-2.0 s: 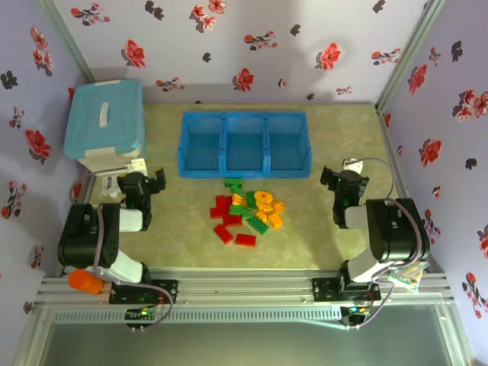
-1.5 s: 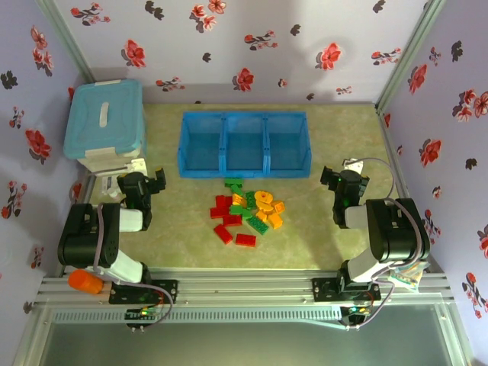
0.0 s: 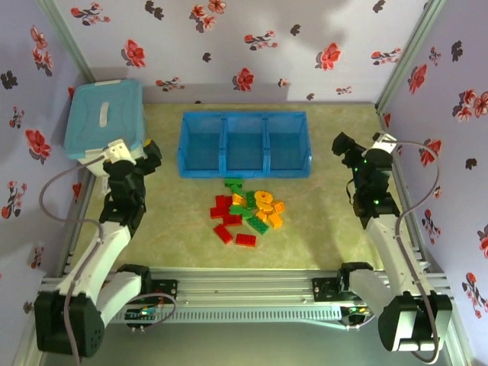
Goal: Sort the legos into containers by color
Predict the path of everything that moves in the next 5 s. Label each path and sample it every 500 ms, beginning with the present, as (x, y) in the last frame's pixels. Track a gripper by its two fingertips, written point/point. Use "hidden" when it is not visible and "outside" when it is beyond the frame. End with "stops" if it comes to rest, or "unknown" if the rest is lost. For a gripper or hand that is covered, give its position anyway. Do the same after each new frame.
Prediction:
long red lego brick: (223, 234) (223, 234) (223, 234) (223, 234) (223, 235) (217, 231) (207, 194) (202, 176) (199, 165) (198, 160) (197, 161)
robot's left gripper: (120, 153)/(148, 142) (178, 183)/(201, 180) (206, 216)/(227, 218) (212, 230)/(232, 230) (215, 233)/(228, 232) (213, 231)/(221, 231) (202, 190)/(211, 189) (193, 153)/(201, 152) (188, 143)/(208, 140) (195, 189)/(217, 191) (206, 202)/(225, 204)
robot's right gripper: (344, 136)/(368, 149) (317, 173)/(340, 183) (307, 184)/(329, 191) (306, 187)/(328, 195) (307, 188)/(328, 195) (307, 188)/(328, 196) (307, 188)/(328, 196) (304, 190)/(324, 197) (303, 192)/(324, 199) (301, 191)/(322, 198) (297, 192)/(318, 198)

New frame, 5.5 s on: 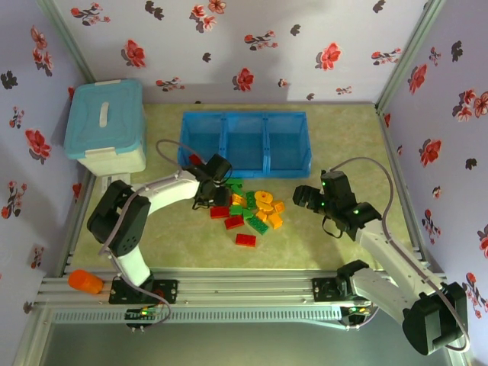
red lego brick: hidden hidden hidden hidden (201, 152) (205, 153) (210, 155) stops
long red lego brick: (220, 213) (220, 213) (220, 213) (220, 213) (220, 213) (220, 213) (220, 213) (217, 213) (212, 213) (207, 214) (204, 214)
small green lego brick: (236, 210) (236, 210) (236, 210) (236, 210) (236, 210) (236, 210) (236, 210) (234, 210) (228, 211) (222, 213) (219, 213)
robot's left gripper: (211, 200)/(223, 201) (209, 201)/(218, 201) (205, 181)/(213, 181) (192, 143)/(200, 142) (191, 144)/(208, 142) (196, 173)/(215, 174) (223, 195)/(239, 198) (228, 206)/(241, 209) (231, 207)/(243, 211) (226, 207)/(237, 210) (211, 208)/(225, 211)

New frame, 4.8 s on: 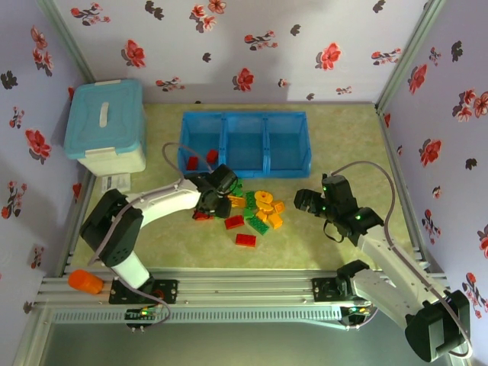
small green lego brick: (219, 213) (219, 213) (219, 213) (219, 213) (219, 210) (219, 207) hidden hidden (242, 150) stops
robot's left gripper: (212, 209)/(224, 211) (214, 202)/(230, 206) (212, 207)/(230, 213) (214, 208)/(230, 213) (216, 209)/(227, 213) (218, 199)/(229, 203) (229, 159)/(240, 162) (230, 141)/(244, 143) (217, 140)/(239, 143) (175, 183)/(197, 183) (155, 194)/(177, 192)
robot's right gripper: (300, 197)/(321, 203) (300, 196)/(321, 202) (300, 198)/(321, 204) (300, 200)/(321, 206) (300, 201)/(321, 207) (301, 200)/(322, 207) (301, 200)/(322, 206) (302, 200)/(323, 206) (299, 202)/(320, 207) (259, 200)/(281, 194) (210, 203)/(229, 191)

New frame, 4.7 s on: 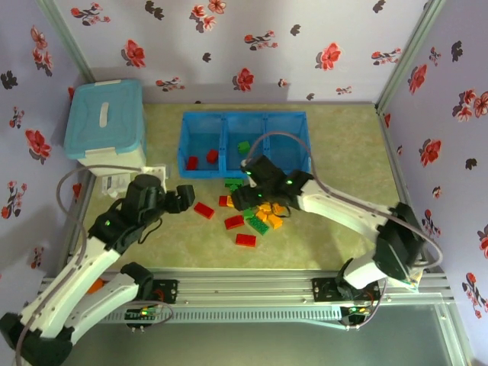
long red lego brick: (204, 210) (204, 210) (204, 211) (204, 211) hidden hidden hidden (204, 162) stops
robot's left gripper: (168, 189)/(190, 187) (151, 199)/(173, 197) (146, 201)/(169, 198) (146, 201)/(169, 198) (147, 201)/(169, 198) (147, 201)/(168, 198) (157, 202)/(178, 200) (206, 210)/(226, 215) (231, 219)/(253, 225) (235, 231)/(258, 239) (236, 236)/(257, 242)
robot's right gripper: (238, 199)/(259, 190) (200, 208)/(218, 195) (196, 213)/(211, 200) (202, 216)/(208, 209) (198, 194)/(205, 189) (195, 155)/(203, 151) (187, 147)/(209, 136) (235, 150)/(262, 141) (287, 175)/(316, 174) (293, 182)/(322, 183) (295, 185)/(323, 186)

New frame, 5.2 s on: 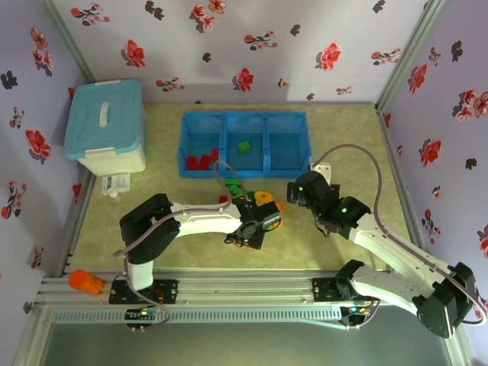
long red lego brick: (246, 240) hidden hidden (195, 154) (202, 158) stops
yellow lego brick: (275, 220) (275, 220) (275, 220) (275, 220) (275, 220) hidden hidden hidden hidden (289, 163) (288, 162)
robot's left gripper: (238, 237)/(254, 242) (228, 213)/(245, 215) (185, 156)/(202, 153) (179, 145)/(203, 140) (175, 153)/(198, 148) (171, 176)/(192, 171) (168, 190)/(189, 186) (177, 209)/(197, 206) (182, 216)/(200, 213) (183, 217)/(201, 215) (180, 224)/(195, 218)
robot's right gripper: (296, 185)/(324, 187) (298, 188)/(326, 190) (295, 195)/(321, 197) (290, 201)/(315, 201) (280, 216)/(299, 213) (270, 220)/(285, 216) (272, 214)/(280, 212) (285, 167)/(294, 166) (287, 150)/(295, 150) (266, 159)/(287, 156) (230, 204)/(244, 189)

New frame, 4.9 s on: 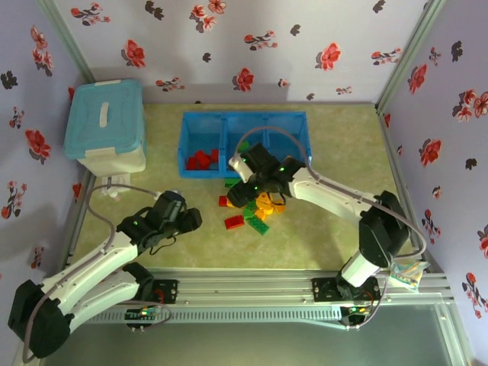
robot's left gripper: (181, 221)/(197, 217) (178, 224)/(192, 217) (176, 225)/(191, 219) (176, 226)/(190, 220) (176, 227)/(190, 220) (175, 227)/(190, 220) (175, 227)/(190, 220) (175, 226)/(189, 220) (175, 226)/(190, 220) (185, 229)/(200, 226) (191, 228)/(207, 226)
robot's right gripper: (234, 196)/(249, 183) (225, 211)/(235, 196) (225, 210)/(232, 194) (227, 209)/(234, 195) (230, 207)/(232, 199) (232, 209)/(236, 199) (236, 209)/(238, 202) (235, 197)/(238, 191) (268, 150)/(275, 147) (286, 142)/(293, 141) (279, 143)/(293, 141)

